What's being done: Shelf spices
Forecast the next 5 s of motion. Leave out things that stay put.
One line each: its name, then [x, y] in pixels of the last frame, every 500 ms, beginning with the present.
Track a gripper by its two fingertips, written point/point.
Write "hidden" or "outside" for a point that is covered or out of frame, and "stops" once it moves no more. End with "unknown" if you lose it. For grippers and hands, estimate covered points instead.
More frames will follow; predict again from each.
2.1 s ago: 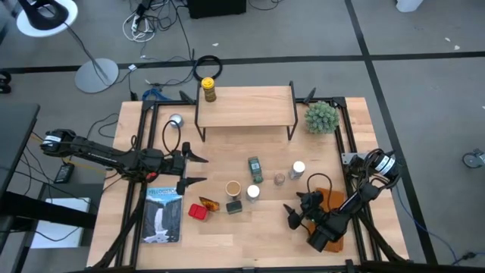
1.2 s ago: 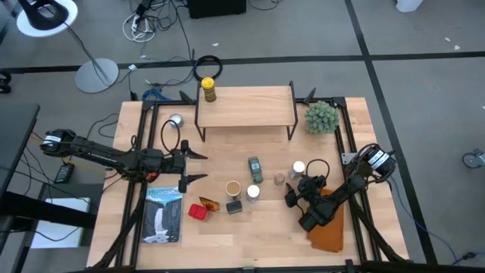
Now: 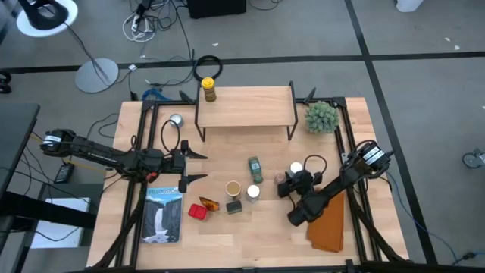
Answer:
white-capped spice bottle: [295, 171] [275, 151] [247, 118] [243, 90] [250, 89] [252, 88] [252, 88] hidden hidden [248, 89] [248, 89]
robot's right gripper: [286, 171]/[295, 169] [272, 155]/[282, 151] [244, 119]/[253, 114] [237, 95]/[246, 92] [246, 91]/[255, 91] [249, 91]/[260, 90] [249, 92]/[259, 91] [243, 83]/[253, 81] [238, 72]/[250, 69] [241, 98]/[252, 90] [257, 162]/[266, 152]

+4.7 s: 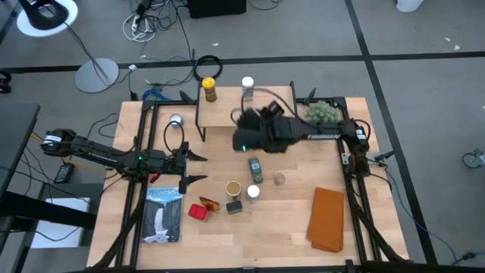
robot's right gripper: [247, 123]/[256, 114] [262, 189]/[271, 179] [262, 228]/[268, 219] [261, 215]/[267, 209] [260, 213]/[266, 207] [256, 217]/[266, 204] [255, 212]/[265, 196] [248, 218]/[259, 204] [246, 222]/[256, 206] [246, 224]/[255, 207] [251, 218]/[262, 203]

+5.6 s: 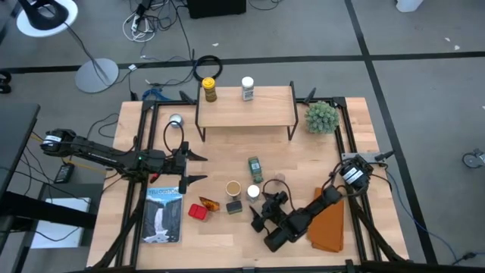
white-capped spice bottle: [253, 193] [252, 194] [252, 194] [250, 179] [246, 147] [248, 114] [250, 104] stops
robot's right gripper: [250, 204]/[263, 191] [247, 200]/[258, 190] [248, 199]/[255, 192] [245, 194]/[252, 187] [240, 155]/[248, 149] [242, 119]/[252, 114] [246, 113]/[255, 110] [249, 112]/[258, 109] [248, 111]/[259, 107] [245, 113]/[260, 107] [240, 112]/[258, 102]

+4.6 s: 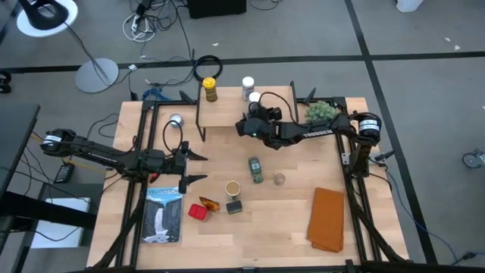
robot's right gripper: [243, 114]/[259, 107] [242, 110]/[260, 101] [240, 119]/[258, 107] [230, 140]/[245, 126] [230, 124]/[246, 112] [231, 122]/[247, 111] [228, 130]/[244, 117] [241, 176]/[254, 160] [259, 208]/[270, 193] [259, 212]/[270, 196] [259, 214]/[271, 200]

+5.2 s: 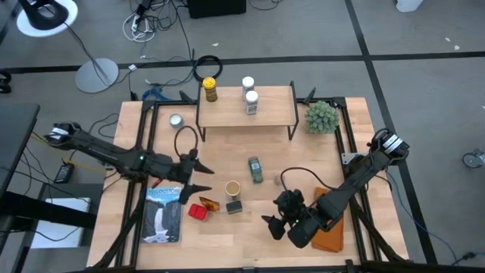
robot's left gripper: [214, 173]/[212, 188] [225, 179]/[224, 193] [227, 177]/[226, 195] [225, 180]/[224, 199] [225, 180]/[224, 198] [225, 180]/[224, 198] [223, 180]/[223, 198] [222, 176]/[226, 195] [228, 182]/[234, 200] [229, 178]/[237, 194] [230, 169]/[240, 184]
robot's right gripper: [262, 217]/[274, 203] [264, 217]/[275, 203] [262, 218]/[274, 204] [260, 228]/[272, 216] [257, 229]/[269, 216] [259, 222]/[270, 207] [270, 204]/[281, 186] [274, 218]/[284, 200] [281, 223]/[290, 205] stops

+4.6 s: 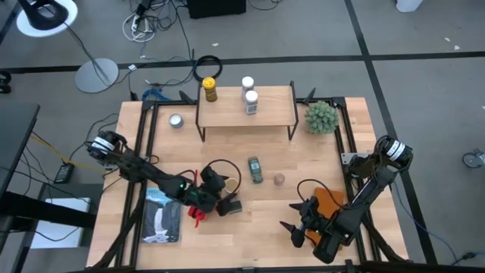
round jar with tan lid: [231, 187] [230, 180] [233, 183] [241, 190] [246, 186] [250, 173] stops
robot's left gripper: [229, 177]/[238, 193] [230, 169]/[239, 182] [236, 178]/[241, 190] [248, 184]/[249, 199] [253, 183]/[251, 197] [255, 163]/[257, 176] [258, 161]/[259, 175] [258, 161]/[259, 176] [260, 160]/[261, 175] [261, 158]/[262, 173] [252, 145]/[253, 162]
robot's right gripper: [281, 222]/[289, 206] [281, 222]/[289, 206] [279, 222]/[287, 206] [270, 224]/[279, 210] [265, 217]/[274, 201] [250, 189]/[261, 174] [247, 178]/[256, 165] stops

